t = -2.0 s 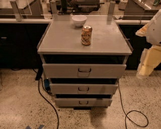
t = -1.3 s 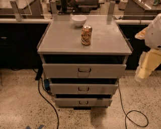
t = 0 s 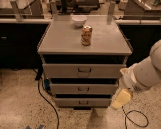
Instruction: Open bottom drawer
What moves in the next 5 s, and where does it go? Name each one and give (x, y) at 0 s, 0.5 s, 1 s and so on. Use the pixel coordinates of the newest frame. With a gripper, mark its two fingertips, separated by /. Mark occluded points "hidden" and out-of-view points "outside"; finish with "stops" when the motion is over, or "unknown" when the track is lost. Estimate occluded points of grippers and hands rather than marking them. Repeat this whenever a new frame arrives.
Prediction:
robot gripper with yellow fingers: (120, 70)/(113, 108) (113, 80)/(103, 112) (111, 84)/(100, 112) (110, 89)/(98, 115) (109, 96)/(95, 121) (105, 104)/(91, 125) (104, 107)/(89, 126) (100, 107)/(85, 127) (98, 107)/(83, 126) (96, 106)/(83, 125) (92, 107)/(81, 126)

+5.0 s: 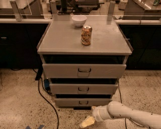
robot gripper with yellow fingers: (92, 107)/(81, 126) (88, 109)/(78, 128) (89, 109)/(78, 128) (93, 113)/(82, 128) (94, 113)/(83, 128) (94, 109)/(82, 127) (94, 103)/(82, 122) (93, 102)/(82, 122) (92, 101)/(81, 120) (94, 98)/(83, 114) (94, 95)/(84, 111)

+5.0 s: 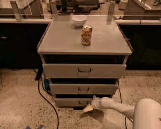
grey drawer with black handle: (83, 102) (83, 102) (83, 102) (83, 103) (83, 103) (83, 103) (83, 104) (83, 105) (83, 105) (83, 107) (83, 108)
robot gripper with yellow fingers: (94, 95)/(84, 111) (93, 96)/(83, 112) (93, 97)/(83, 113) (93, 97)/(83, 113) (93, 98)/(83, 114) (93, 98)/(82, 115) (93, 99)/(82, 116) (93, 102)/(82, 118) (93, 102)/(82, 119) (92, 105)/(83, 121) (92, 108)/(83, 123)

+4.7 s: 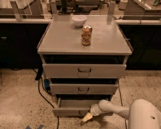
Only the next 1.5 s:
robot gripper with yellow fingers: (92, 105)/(83, 121) (93, 109)/(83, 125) (93, 110)/(83, 126) (93, 111)/(83, 126)

